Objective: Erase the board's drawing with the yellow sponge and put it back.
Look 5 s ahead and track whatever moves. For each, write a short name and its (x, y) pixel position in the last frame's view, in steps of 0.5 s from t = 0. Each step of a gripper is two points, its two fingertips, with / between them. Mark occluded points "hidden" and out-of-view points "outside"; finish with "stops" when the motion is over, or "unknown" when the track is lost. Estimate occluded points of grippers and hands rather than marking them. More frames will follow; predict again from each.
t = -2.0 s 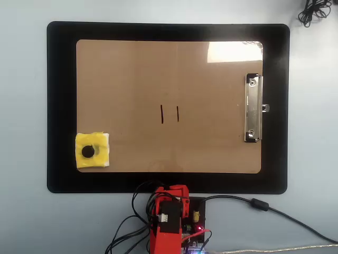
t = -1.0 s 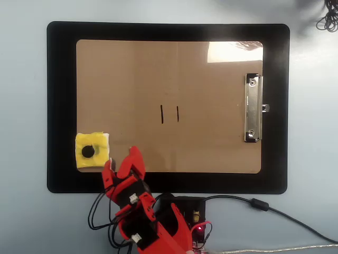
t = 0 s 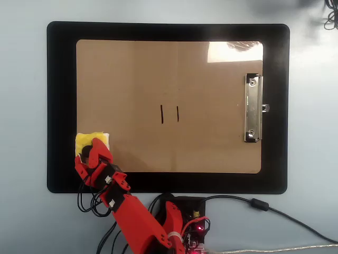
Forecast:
yellow sponge with black knob: (92, 150) (93, 150) (117, 141) (164, 131) (170, 121) (171, 119) (173, 133) (178, 118) (181, 111) (165, 124) (159, 127)
red robot gripper: (79, 154)/(96, 138) (81, 151)/(94, 138) (105, 138)/(121, 130) (155, 124)/(173, 123) (162, 113)/(178, 113) (165, 111)/(180, 112) (167, 125)/(182, 126) (171, 110)/(187, 111) (175, 102)/(190, 104) (157, 117)/(173, 116) (151, 120)/(167, 118)

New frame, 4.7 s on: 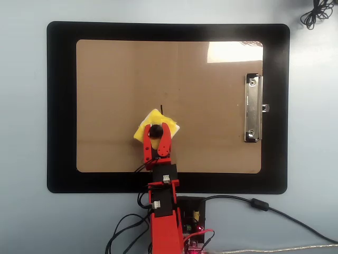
yellow sponge with black knob: (156, 132) (161, 124) (166, 116) (169, 112) (164, 128) (160, 130) (160, 114) (152, 114) (129, 130) (106, 146) (92, 154)
red robot gripper: (148, 125)/(164, 123) (153, 116)/(169, 115) (159, 107)/(174, 107) (162, 104)/(177, 104) (156, 121)/(171, 120) (153, 123)/(167, 122) (153, 107)/(167, 106) (144, 107)/(159, 105) (119, 126)/(134, 120) (95, 144)/(108, 134) (90, 157)/(104, 145)

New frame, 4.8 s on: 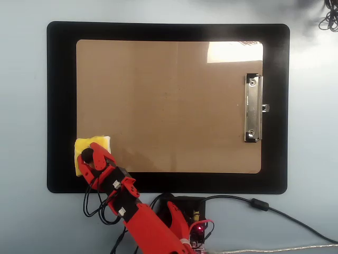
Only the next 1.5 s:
yellow sponge with black knob: (92, 155) (90, 153) (89, 150) (87, 148)
red robot gripper: (80, 156)/(93, 143) (105, 159)/(121, 149) (130, 163)/(150, 156) (155, 166)/(178, 162)

